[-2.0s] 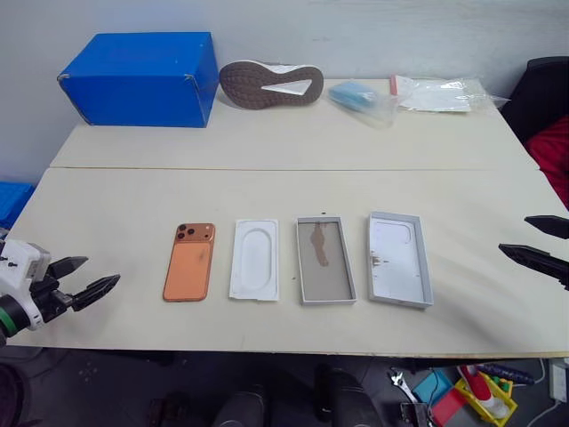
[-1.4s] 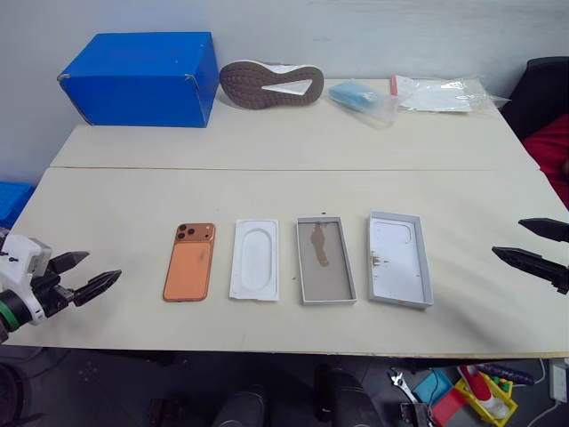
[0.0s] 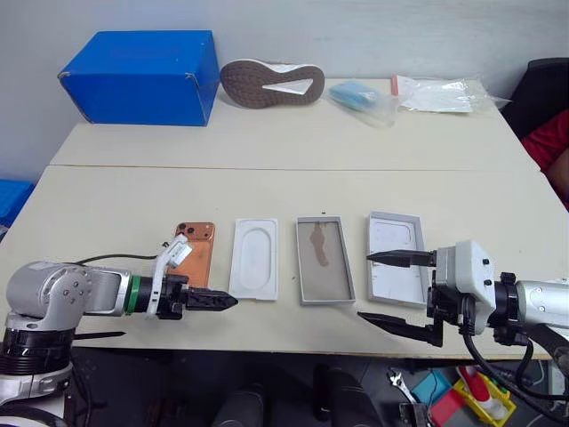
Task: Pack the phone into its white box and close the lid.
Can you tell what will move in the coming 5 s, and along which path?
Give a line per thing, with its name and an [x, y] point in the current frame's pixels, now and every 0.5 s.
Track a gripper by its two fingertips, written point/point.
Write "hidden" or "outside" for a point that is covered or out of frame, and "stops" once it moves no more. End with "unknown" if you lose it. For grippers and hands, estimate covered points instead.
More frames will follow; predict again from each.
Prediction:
orange phone: [189, 262] [194, 260] [200, 258] [201, 258] [195, 259] [195, 257] [197, 256] [196, 257] [196, 257] [192, 256] [188, 257]
white insert tray: [255, 259] [259, 258] [267, 255] [275, 249] [271, 254] [308, 251] [326, 249] [337, 254] stops
left gripper: [238, 302]/[231, 302] [248, 296]/[240, 299] [256, 287]/[249, 291] [258, 287]/[253, 289] [251, 289]/[246, 292] [280, 280]/[277, 281] [303, 276]/[299, 278] [315, 282]/[311, 284] [319, 284]/[311, 286] [286, 268]/[283, 269] [276, 263]/[273, 264]
right gripper: [357, 312]/[365, 257] [356, 316]/[366, 262] [356, 316]/[365, 261] [356, 314]/[365, 259] [357, 314]/[366, 259] [357, 316]/[366, 263] [354, 320]/[366, 267] [354, 320]/[366, 267] [355, 320]/[366, 267] [343, 296]/[351, 261] [321, 249]/[322, 247]

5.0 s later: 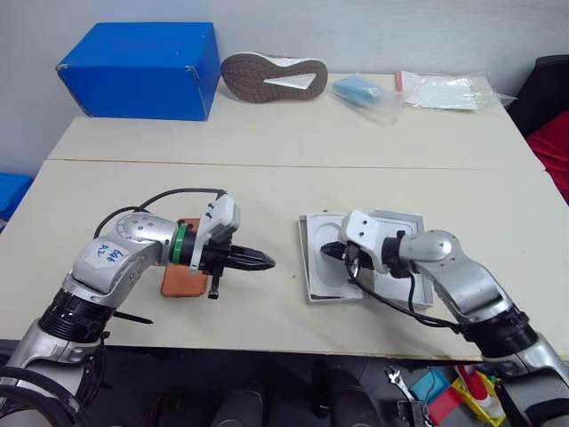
orange phone: [188, 257] [187, 257] [185, 258] [182, 260] [188, 259] [195, 262] [214, 263] [212, 262] [205, 264] [260, 265] [312, 261]
white insert tray: [333, 255] [319, 260] [319, 259] [315, 259] [319, 258] [321, 262] [326, 265] [323, 265] [316, 262] [326, 262] [331, 260]
white box base: [329, 259] [319, 262] [319, 261] [315, 260] [319, 260] [321, 263] [326, 267] [323, 267] [316, 263] [326, 264] [331, 262]
left gripper: [276, 263]/[273, 264] [276, 259]/[273, 260] [244, 257]/[242, 258] [165, 257]/[162, 258] [168, 263]/[165, 264] [193, 275]/[182, 277] [212, 267]/[199, 271] [224, 272]/[213, 276] [215, 286]/[210, 288] [271, 294]/[266, 295] [327, 285]/[321, 287]
right gripper: [321, 249]/[322, 247] [308, 271]/[309, 270] [309, 243]/[309, 241] [268, 259]/[268, 257] [228, 276]/[229, 274] [227, 282]/[228, 280] [229, 283]/[229, 281] [228, 279]/[229, 278] [230, 261]/[231, 259] [361, 302]/[363, 255] [371, 313]/[381, 262]

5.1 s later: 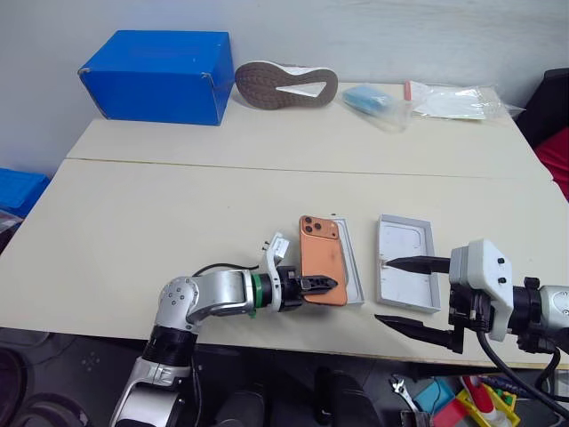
orange phone: [323, 260] [328, 259] [333, 260] [336, 261] [333, 260] [331, 259] [333, 256] [335, 257] [345, 264] stops
white insert tray: [333, 260] [334, 261] [336, 262] [338, 262] [337, 262] [336, 262] [336, 262] [338, 263] stops
white box base: [333, 262] [334, 262] [336, 263] [338, 264] [337, 264] [336, 264] [336, 264] [338, 265] stops
left gripper: [338, 284]/[333, 286] [347, 279]/[337, 287] [356, 275]/[340, 291] [363, 271]/[342, 294] [365, 271]/[340, 298] [367, 273]/[340, 298] [369, 273]/[342, 292] [361, 277]/[336, 289] [363, 283]/[338, 285] [314, 282]/[296, 273] [283, 294]/[277, 263]
right gripper: [373, 316]/[385, 263] [372, 315]/[386, 263] [371, 315]/[387, 264] [370, 315]/[387, 265] [366, 314]/[384, 264] [364, 312]/[382, 264] [361, 311]/[380, 263] [360, 309]/[379, 262] [357, 308]/[378, 261] [360, 307]/[380, 262] [367, 295]/[390, 259]

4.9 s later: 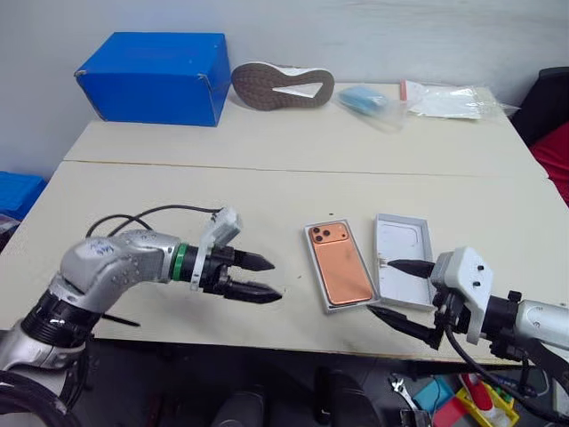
white box lid with phone picture: [405, 262] [408, 262] [402, 261] [400, 253] [339, 234] [302, 239] [305, 250] [308, 261] [317, 264] [329, 264] [333, 267]
left gripper: [283, 296]/[275, 267] [285, 287]/[286, 246] [285, 286]/[284, 243] [282, 285]/[281, 243] [275, 288]/[272, 247] [270, 287]/[266, 254] [278, 282]/[275, 258] [286, 278]/[283, 262] [296, 268]/[294, 264] [303, 264]/[301, 262] [303, 262]/[301, 260]
right gripper: [366, 306]/[387, 263] [371, 251]/[405, 239] [364, 246]/[386, 242] [373, 250]/[381, 248] [326, 232]/[329, 234] [295, 232]/[298, 236] [303, 238]/[305, 242] [311, 243]/[312, 248] [327, 248]/[329, 252] [349, 254]/[350, 256] [358, 272]/[360, 273]

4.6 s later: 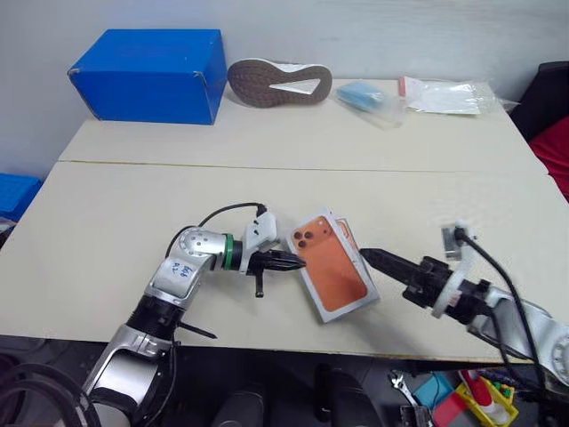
white box base: [341, 264] [343, 265] [344, 265] [345, 265] [344, 264] [345, 264] [351, 263] stops
white box lid with phone picture: [333, 265] [333, 267] [334, 270] [337, 270] [344, 261] [346, 262] [351, 260] stops
left gripper: [307, 264]/[305, 262] [302, 262]/[300, 259] [297, 259]/[296, 256] [295, 255]/[294, 252] [304, 246]/[303, 243] [300, 241]/[300, 238] [314, 247]/[313, 244] [316, 244]/[315, 241] [320, 240]/[319, 237] [331, 236]/[331, 233] [322, 239]/[322, 231]
right gripper: [359, 250]/[361, 253] [358, 277]/[359, 278] [357, 305]/[358, 303] [354, 324]/[355, 322] [344, 314]/[345, 311] [344, 318]/[345, 315] [365, 311]/[366, 308] [372, 289]/[373, 287] [367, 269]/[368, 266] [357, 261]/[357, 259] [368, 276]/[371, 268]

